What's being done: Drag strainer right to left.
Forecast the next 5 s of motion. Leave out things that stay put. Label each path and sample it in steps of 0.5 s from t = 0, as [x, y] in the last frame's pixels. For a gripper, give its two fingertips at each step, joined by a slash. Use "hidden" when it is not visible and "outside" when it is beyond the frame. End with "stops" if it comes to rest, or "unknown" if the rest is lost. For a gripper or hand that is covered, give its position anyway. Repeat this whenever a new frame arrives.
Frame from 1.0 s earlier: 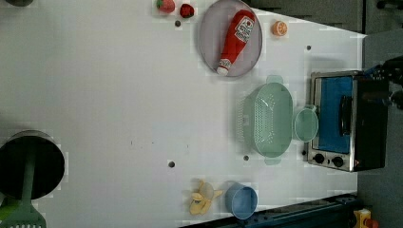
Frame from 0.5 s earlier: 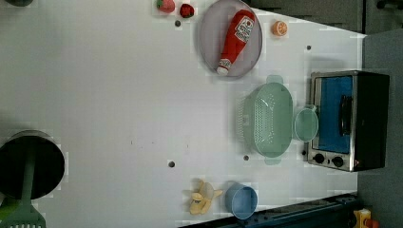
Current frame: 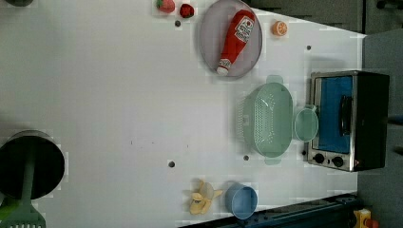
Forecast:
green oval strainer: [268, 120] [268, 120] [268, 120] [267, 120] [263, 118] [251, 116] [234, 119] [217, 116] [200, 114] [182, 112] [157, 112]
black robot gripper: [388, 120]/[390, 142] [302, 116]/[312, 144] [276, 107]/[283, 134] [254, 110]/[257, 136] [249, 113]/[249, 140] [235, 111]/[234, 139] [217, 116]/[216, 145] [197, 112]/[195, 141] [176, 108]/[175, 137] [154, 105]/[153, 135] [128, 106]/[127, 137]

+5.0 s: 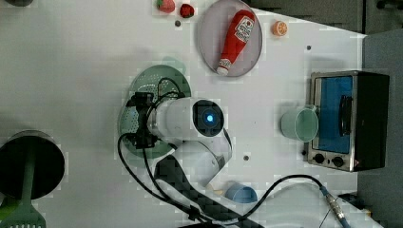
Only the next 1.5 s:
black robot gripper: [126, 106]/[125, 137] [136, 117]/[142, 149] [210, 89]/[225, 128] outside

